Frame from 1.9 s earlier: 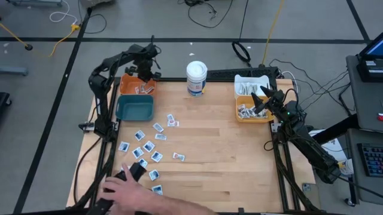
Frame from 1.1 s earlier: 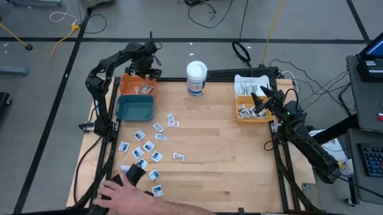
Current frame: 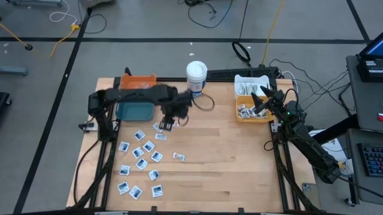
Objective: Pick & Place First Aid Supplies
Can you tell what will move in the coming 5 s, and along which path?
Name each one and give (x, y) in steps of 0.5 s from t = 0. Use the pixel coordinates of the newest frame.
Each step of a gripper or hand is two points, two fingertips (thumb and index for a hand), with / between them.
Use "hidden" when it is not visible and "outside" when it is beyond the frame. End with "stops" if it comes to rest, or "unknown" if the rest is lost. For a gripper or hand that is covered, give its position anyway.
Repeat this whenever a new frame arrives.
small white first aid packet: (178, 157) (178, 157) hidden hidden hidden hidden hidden hidden hidden (136, 76) (140, 80)
human hand: outside outside outside outside outside outside outside outside outside (90, 214)/(77, 205) (98, 213)/(85, 204)
robot's left gripper: (174, 114)/(171, 122) (175, 137)/(171, 144) (181, 148)/(178, 155) (181, 152)/(178, 159) (180, 153)/(178, 160) (181, 156)/(180, 156) (181, 143)/(181, 143) (177, 115)/(177, 115) (160, 88)/(160, 88) (140, 75)/(140, 75) (145, 77)/(145, 77)

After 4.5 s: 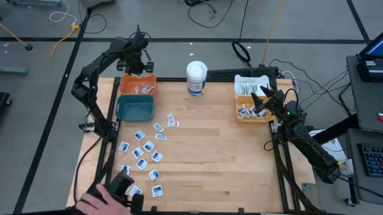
small white first aid packet: (136, 76) (140, 80) (143, 83) (145, 86) stops
human hand: (90, 214)/(77, 205) (98, 213)/(85, 204) (105, 213)/(94, 202) (107, 213)/(94, 204) (103, 214)/(92, 211) outside outside outside outside outside outside
robot's left gripper: (140, 75)/(140, 75) (145, 77)/(145, 77) (145, 83)/(146, 83) (143, 83)/(148, 83) (144, 79)/(149, 79) (154, 93)/(156, 98) (163, 115)/(162, 120) (162, 131)/(160, 137) (166, 136)/(164, 141) stops

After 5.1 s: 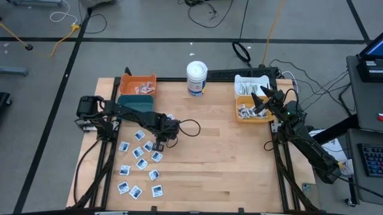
small white first aid packet: hidden hidden (161, 126) (156, 108) (139, 90) (142, 87) (142, 88) (143, 89) (143, 89) hidden hidden
human hand: outside outside outside outside (85, 214)/(74, 212) (93, 214)/(84, 210) (98, 214)/(89, 211) (102, 214)/(93, 213) outside outside outside
robot's left gripper: (167, 140)/(167, 140) (169, 138)/(169, 138) (167, 124)/(167, 125) (158, 104)/(158, 104) (142, 86)/(142, 86) (143, 82)/(143, 82) (143, 80)/(147, 80) (151, 77)/(157, 82) (162, 89)/(160, 97) (164, 111)/(159, 119) (160, 127)/(155, 134)

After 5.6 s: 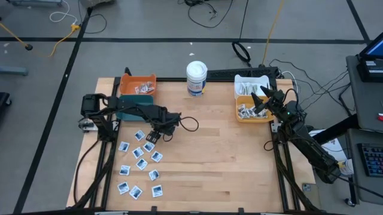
human hand: outside outside outside outside outside (89, 214)/(78, 211) (96, 214)/(85, 211) (96, 214)/(85, 212) (100, 214)/(91, 212) outside outside
robot's left gripper: (162, 129)/(158, 136) (160, 132)/(159, 134) (168, 127)/(168, 127) (174, 107)/(174, 107) (157, 86)/(158, 86) (145, 78)/(145, 78) (146, 80)/(147, 80) (144, 80)/(150, 80) (141, 86)/(148, 86) (152, 95)/(158, 96) (158, 105)/(165, 105)

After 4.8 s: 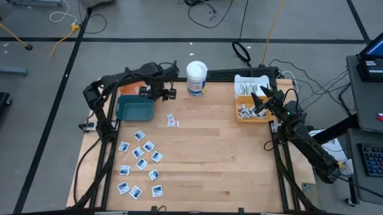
small white and red packet: (173, 124) (173, 124) (173, 124) (173, 124) hidden hidden hidden hidden hidden hidden (145, 85)
robot's left gripper: (156, 101)/(163, 101) (161, 110)/(168, 111) (167, 113)/(170, 119) (173, 118)/(172, 124) (177, 119)/(175, 125) (176, 124)/(176, 127) (178, 125)/(178, 125) (179, 123)/(179, 123) (167, 104)/(167, 104) (151, 86)/(151, 86) (149, 82)/(149, 82)

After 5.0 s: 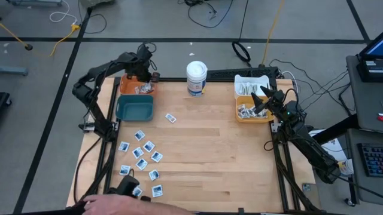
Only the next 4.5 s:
robot's left gripper: (149, 82)/(149, 82) (143, 82)/(146, 83) (145, 75)/(151, 78) (161, 89)/(160, 95) (173, 106)/(169, 110) (173, 115)/(169, 119) (176, 119)/(172, 122) (176, 122)/(176, 122) (173, 112)/(173, 112) (162, 103)/(162, 103)

